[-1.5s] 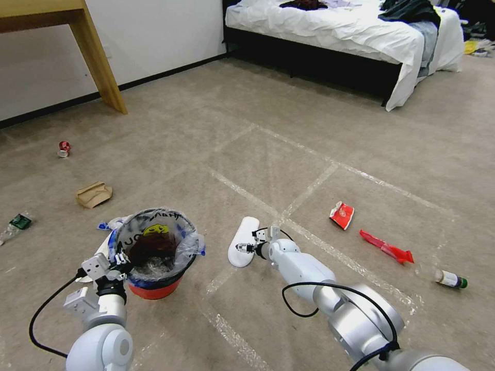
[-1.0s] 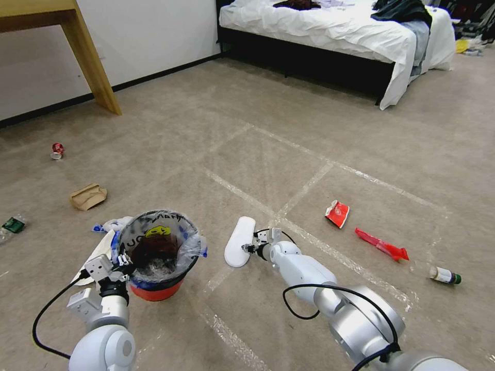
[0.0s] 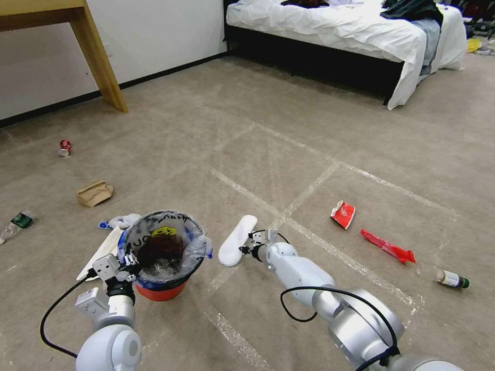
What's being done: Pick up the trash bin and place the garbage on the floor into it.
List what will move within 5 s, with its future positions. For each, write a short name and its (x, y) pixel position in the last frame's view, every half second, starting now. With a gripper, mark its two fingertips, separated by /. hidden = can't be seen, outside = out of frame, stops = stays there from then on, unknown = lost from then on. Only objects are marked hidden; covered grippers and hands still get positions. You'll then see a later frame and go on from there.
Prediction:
red trash bin with liner: (163, 254) (164, 250) (166, 246) (176, 245) (186, 243) (198, 241) (214, 240) (226, 241) (233, 247) (241, 252) (241, 250)
white slipper: (237, 240) (232, 220) (226, 199) (241, 171) (271, 135) (283, 109) (281, 93) (272, 98) (253, 134) (234, 169) (229, 192)
robot's left gripper: (128, 246)/(129, 245) (129, 245)/(131, 245) (131, 241)/(132, 240) (140, 235)/(142, 235) (154, 233)/(156, 232) (173, 219)/(174, 219) (188, 218)/(190, 217) (195, 229)/(196, 229) (201, 235)/(202, 234) (206, 232)/(208, 231) (206, 231)/(207, 230)
robot's right gripper: (242, 247)/(241, 247) (238, 235)/(238, 235) (221, 211)/(221, 211) (240, 178)/(240, 178) (279, 152)/(279, 152) (298, 117)/(298, 117) (292, 118)/(292, 118) (280, 145)/(280, 145) (267, 173)/(267, 173) (252, 197)/(252, 197) (250, 218)/(250, 218)

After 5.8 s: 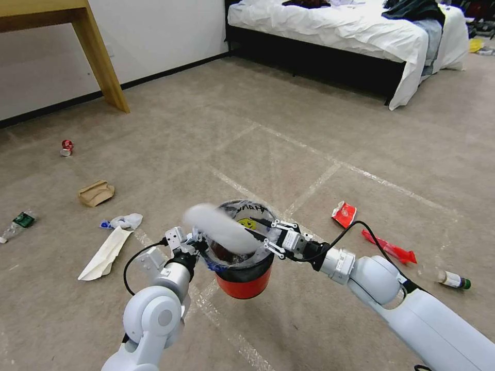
red trash bin with liner: (242, 248) (239, 247) (237, 245) (219, 247) (189, 248) (143, 246) (145, 244) (138, 254) (125, 257) (114, 254) (95, 251)
white slipper: (223, 229) (252, 232) (251, 230) (233, 233) (203, 234) (161, 233) (163, 232) (155, 241) (144, 244) (133, 240) (115, 236)
robot's left gripper: (205, 229)/(207, 229) (203, 228)/(205, 227) (202, 227)/(203, 226) (185, 230)/(186, 230) (159, 230)/(160, 229) (95, 231)/(97, 230) (113, 233)/(115, 232) (100, 244)/(102, 243) (87, 249)/(88, 248) (75, 246)/(76, 245) (51, 247)/(53, 245)
robot's right gripper: (254, 219)/(249, 230) (260, 213)/(245, 244) (261, 212)/(245, 246) (278, 186)/(256, 216) (313, 168)/(285, 186) (310, 178)/(284, 191) (290, 177)/(265, 192) (266, 174)/(246, 193) (250, 179)/(230, 199) (214, 162)/(200, 186) (210, 204)/(206, 228)

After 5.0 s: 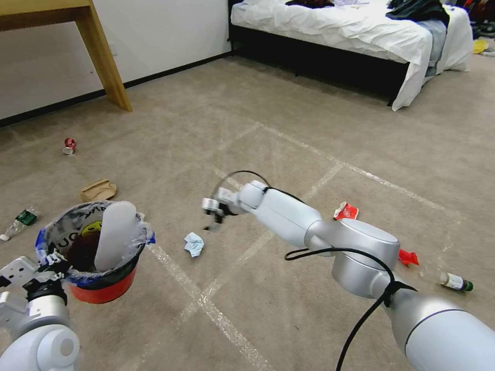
red trash bin with liner: (95, 251) (95, 249) (101, 250) (103, 251) (103, 251) (106, 250) (104, 250) (106, 250) (107, 251) stops
white slipper: (115, 236) (115, 234) (120, 236) (123, 237) (123, 237) (125, 236) (123, 237) (125, 237) (126, 237) stops
crumpled light blue tissue: (194, 245) (192, 245) (193, 245) (198, 245) (205, 245) stops
robot's left gripper: (51, 247)/(53, 245) (45, 247)/(47, 245) (58, 246)/(60, 245) (59, 247)/(61, 246) (59, 247)/(61, 246) (63, 246)/(65, 245) (59, 246)/(61, 245) (60, 246)/(62, 245) (65, 246)/(67, 244) (64, 248)/(66, 246) (69, 247)/(70, 246)
robot's right gripper: (210, 204)/(206, 228) (217, 224)/(207, 244) (203, 217)/(193, 239) (201, 217)/(190, 239) (201, 218)/(191, 240) (200, 221)/(189, 243) (203, 223)/(192, 246) (202, 226)/(191, 249) (207, 228)/(196, 250) stops

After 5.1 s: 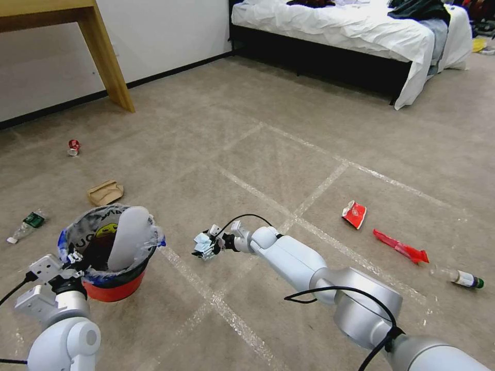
crumpled light blue tissue: (203, 246) (202, 257) (201, 269) (201, 268) (201, 268) (201, 268) (201, 268) (201, 268) (201, 268) (211, 269) (221, 269)
robot's left gripper: (70, 247)/(71, 245) (69, 246)/(71, 245) (64, 248)/(66, 247) (63, 249)/(65, 248) (66, 249)/(68, 248) (66, 252)/(68, 250) (72, 252)/(74, 250) (80, 252)/(82, 250) stops
robot's right gripper: (206, 231)/(194, 252) (204, 233)/(193, 255) (213, 242)/(202, 262) (219, 248)/(207, 267) (216, 255)/(201, 272) (215, 261)/(198, 278) (215, 267)/(197, 281) (215, 268)/(195, 281) (212, 245)/(194, 260) (211, 247)/(194, 264) (215, 248)/(197, 264)

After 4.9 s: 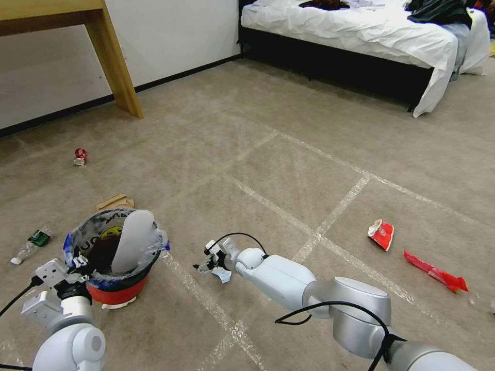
red trash bin with liner: (115, 256) (117, 256) (118, 256) (120, 255) (121, 256) (121, 257) (121, 257) (119, 259) (121, 259) (122, 258) (129, 259)
white slipper: (133, 242) (136, 242) (137, 242) (138, 242) (139, 243) (140, 244) (139, 245) (137, 246) (139, 245) (141, 245) (148, 246)
crumpled light blue tissue: (221, 269) (220, 270) (219, 272) (218, 273) (217, 276) (217, 279) (214, 280) (214, 280) (215, 275) (215, 271) (209, 245)
robot's left gripper: (75, 250)/(77, 249) (79, 250)/(81, 249) (80, 249)/(81, 248) (80, 250)/(82, 249) (80, 250)/(82, 249) (83, 251)/(85, 250) (81, 252)/(83, 251) (79, 253)/(81, 252) (79, 253)/(81, 252) (83, 253)/(85, 251) (86, 253)/(88, 252)
robot's right gripper: (212, 248)/(194, 264) (224, 251)/(206, 265) (222, 252)/(204, 267) (220, 252)/(202, 267) (223, 253)/(205, 268) (227, 266)/(207, 278) (220, 270)/(203, 287) (220, 272)/(205, 290) (218, 267)/(208, 278) (211, 268)/(210, 269) (208, 250)/(208, 250)

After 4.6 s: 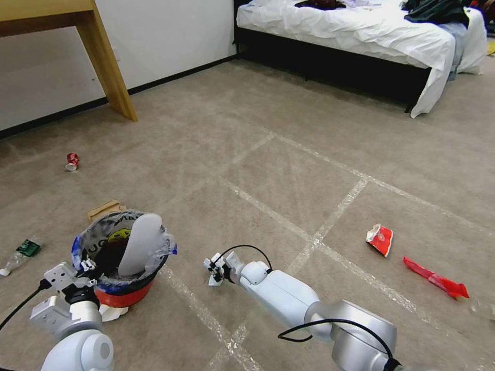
red trash bin with liner: (122, 258) (130, 259) (144, 257) (161, 254) (182, 246) (196, 245) (205, 245) (205, 243) (193, 250) (191, 254) (194, 254)
white slipper: (142, 245) (149, 246) (162, 245) (178, 242) (197, 236) (212, 236) (221, 235) (221, 234) (209, 241) (206, 246) (208, 247)
crumpled light blue tissue: (215, 271) (208, 242) (213, 203) (224, 169) (241, 158) (233, 187) (221, 221) (203, 262) (190, 268) (188, 271) (191, 272)
robot's left gripper: (83, 253)/(84, 251) (90, 253)/(91, 252) (109, 252)/(111, 251) (125, 247)/(126, 246) (149, 237)/(150, 236) (170, 235)/(171, 234) (171, 234)/(172, 233) (171, 233)/(172, 232) (160, 238)/(162, 238) (158, 242)/(160, 241) (166, 242)/(168, 242)
robot's right gripper: (211, 267)/(210, 268) (206, 241)/(206, 241) (211, 186)/(210, 186) (218, 157)/(217, 157) (234, 152)/(233, 152) (223, 184)/(223, 184) (223, 200)/(216, 210) (233, 197)/(215, 220) (304, 185)/(278, 196) (345, 211)/(317, 217) (355, 234)/(325, 237)

